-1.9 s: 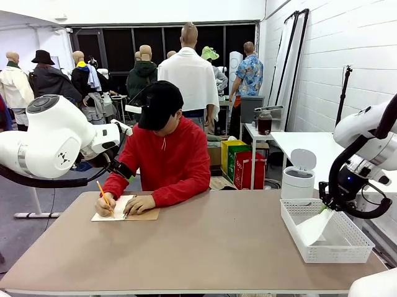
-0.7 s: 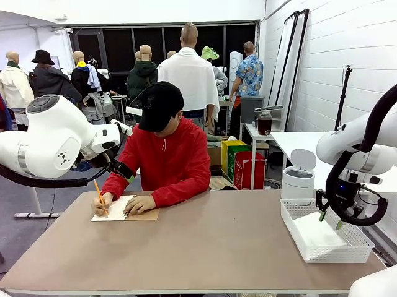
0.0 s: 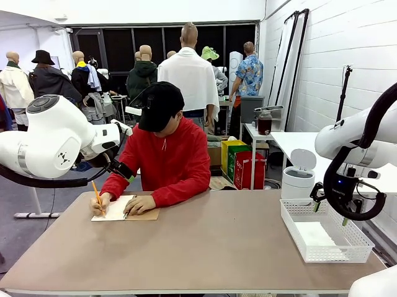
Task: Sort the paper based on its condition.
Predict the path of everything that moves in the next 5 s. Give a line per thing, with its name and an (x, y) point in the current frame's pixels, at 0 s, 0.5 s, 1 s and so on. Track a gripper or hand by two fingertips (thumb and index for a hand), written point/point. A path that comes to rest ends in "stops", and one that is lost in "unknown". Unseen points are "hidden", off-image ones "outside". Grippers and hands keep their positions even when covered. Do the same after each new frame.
orange pencil: (99, 199) (97, 200) (96, 199) (94, 199) (99, 197) (113, 192) (138, 191) (169, 194) (183, 199) stops
right gripper: (315, 211)/(344, 225) (315, 212)/(344, 226) (306, 201)/(335, 213) (285, 186)/(312, 193) (277, 185)/(302, 190) (275, 182)/(300, 186) (256, 185)/(267, 187) (251, 186)/(254, 184) (248, 178)/(251, 177) stops
hand on the left: (104, 209)/(102, 212) (102, 209)/(100, 213) (100, 209)/(97, 213) (98, 209)/(95, 213) (100, 204)/(96, 207) (108, 192)/(102, 194) (140, 186)/(142, 191) (142, 186)/(144, 189) (118, 206)/(109, 210) (120, 211)/(113, 218) (122, 209)/(117, 216)
hand on the right: (131, 200)/(125, 212) (131, 200)/(125, 212) (131, 200)/(125, 212) (131, 200)/(125, 212) (132, 199)/(126, 210) (132, 197)/(130, 204) (144, 183)/(143, 188) (167, 186)/(167, 192) (180, 192)/(178, 197) (166, 194)/(162, 201) (136, 204)/(131, 215)

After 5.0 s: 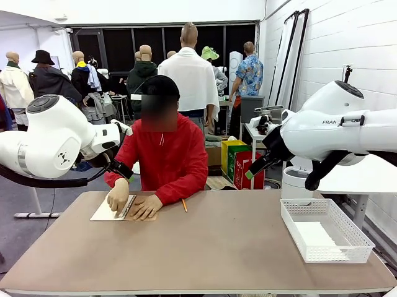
white paper sheet: (113, 207) (114, 207) (123, 198) (132, 189) (141, 180) (147, 173) (145, 176) (146, 175) (144, 171) (147, 170) (152, 169)
hand on the left: (122, 209)/(117, 216) (130, 207)/(126, 212) (142, 194)/(138, 199) (153, 184)/(149, 189) (156, 171)/(153, 176) (153, 161)/(150, 166) (142, 165)/(142, 169) (135, 168)/(137, 173) (128, 177)/(131, 181) (137, 174)/(142, 176) (140, 164)/(143, 171)
hand on the right: (136, 204)/(131, 215) (136, 205)/(131, 215) (136, 205)/(131, 215) (136, 205)/(131, 215) (136, 205)/(131, 215) (138, 198)/(132, 208) (146, 178)/(142, 186) (152, 177)/(153, 181) (150, 177)/(153, 180) (156, 178)/(159, 181) (167, 176)/(168, 180)

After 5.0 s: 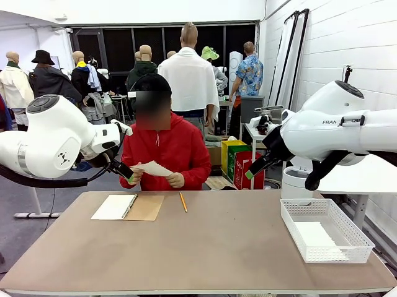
white paper sheet: (152, 169) (179, 167) (202, 164) (203, 168) (202, 172) (203, 174) (206, 174) stops
right gripper: (247, 176)/(251, 175) (247, 176)/(251, 175) (247, 176)/(251, 175) (247, 174)/(252, 174) (244, 159)/(261, 170) (241, 153)/(260, 171) (241, 152)/(260, 171) (236, 154)/(253, 175) (231, 156)/(243, 179) (225, 159)/(234, 183) (220, 162)/(228, 186)
hand on the left: (140, 164)/(143, 171) (140, 172)/(143, 178) (139, 173)/(143, 179) (139, 174)/(143, 180) (141, 176)/(143, 182) (142, 179)/(144, 183) (144, 180)/(146, 184) stops
hand on the right: (167, 176)/(168, 180) (194, 168)/(187, 173) (207, 163)/(203, 170) (207, 166)/(205, 174) (208, 169)/(205, 177) (208, 171)/(206, 179) (210, 171)/(209, 179) stops

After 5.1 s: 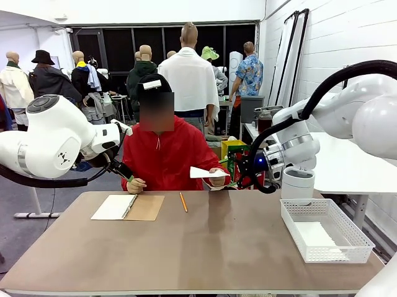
white paper sheet: (207, 173) (208, 173) (209, 174) (222, 173) (241, 172) (256, 174) (267, 177) (279, 182) (297, 196) (307, 209) (313, 219)
orange pencil: (184, 202) (184, 202) (184, 202) (182, 202) (180, 202) (156, 196) (116, 184) (107, 199) stops
right gripper: (219, 162)/(227, 186) (215, 168)/(220, 179) (217, 172)/(218, 177) (229, 170)/(230, 172) (248, 164)/(249, 166) (262, 163)/(263, 165) (272, 166)/(274, 168) (283, 171)/(285, 173) (300, 185)/(302, 186) (310, 198)/(312, 199) (318, 209)/(319, 210)
hand on the left: (144, 181)/(146, 185) (144, 181)/(146, 185) (144, 181)/(146, 185) (145, 182)/(147, 186) (147, 183)/(147, 187) (137, 185)/(136, 189) (120, 187)/(117, 192) (115, 206)/(115, 211) stops
hand on the right: (210, 171)/(209, 178) (210, 171)/(209, 178) (212, 172)/(210, 179) (202, 179)/(200, 185) (184, 190)/(184, 196) (163, 190)/(163, 196) (140, 183)/(139, 189) (132, 199)/(125, 209) stops

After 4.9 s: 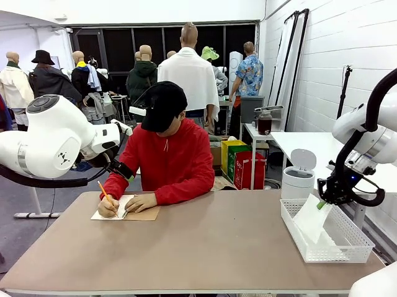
white paper sheet: (313, 218) (312, 221) (312, 225) (314, 228) (318, 238) stops
orange pencil: (108, 199) (107, 198) (106, 198) (103, 198) (102, 198) (99, 199) (97, 199) (95, 199) (93, 200) (91, 200) (100, 198)
right gripper: (318, 207)/(319, 209) (317, 213)/(319, 214) (317, 220)/(319, 220) (315, 220)/(326, 225) (313, 215)/(340, 226) (313, 211)/(342, 223) (313, 212)/(342, 223) (301, 199)/(330, 208) (283, 186)/(308, 191) (271, 183)/(291, 184) (264, 181)/(279, 183)
hand on the left: (116, 207)/(115, 212) (114, 207)/(113, 212) (113, 207)/(111, 212) (110, 207)/(108, 212) (108, 207)/(106, 212) (105, 207)/(104, 212) (103, 207)/(101, 212) (101, 207)/(99, 212) (99, 208)/(96, 212) (96, 208)/(94, 212) (102, 203)/(100, 207)

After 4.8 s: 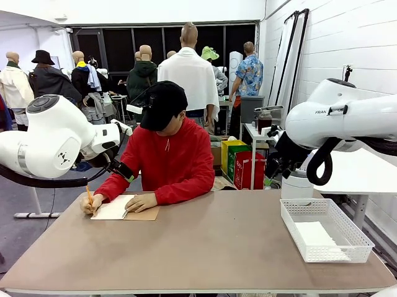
white paper sheet: (114, 207) (114, 207) (114, 207) (114, 207) (114, 207) (114, 207) (114, 206) (118, 204) (126, 196) (133, 187) (141, 179)
orange pencil: (91, 200) (113, 195) (140, 193) (177, 201) (183, 204) stops
right gripper: (266, 184)/(282, 186) (261, 177)/(274, 178) (255, 171)/(264, 172) (249, 171)/(253, 170) stops
hand on the left: (95, 207)/(92, 212) (114, 197)/(111, 200) (127, 190)/(123, 193) (122, 200)/(113, 204) (119, 211)/(113, 215) (121, 211)/(117, 216) (126, 209)/(121, 215) (134, 205)/(129, 210) (145, 194)/(141, 199) (155, 182)/(151, 186) (160, 170)/(157, 173)
hand on the right: (132, 199)/(125, 209) (136, 195)/(133, 202) (146, 192)/(147, 196) (176, 194)/(177, 199) (179, 194)/(175, 201) (157, 197)/(151, 206) (137, 204)/(131, 216) stops

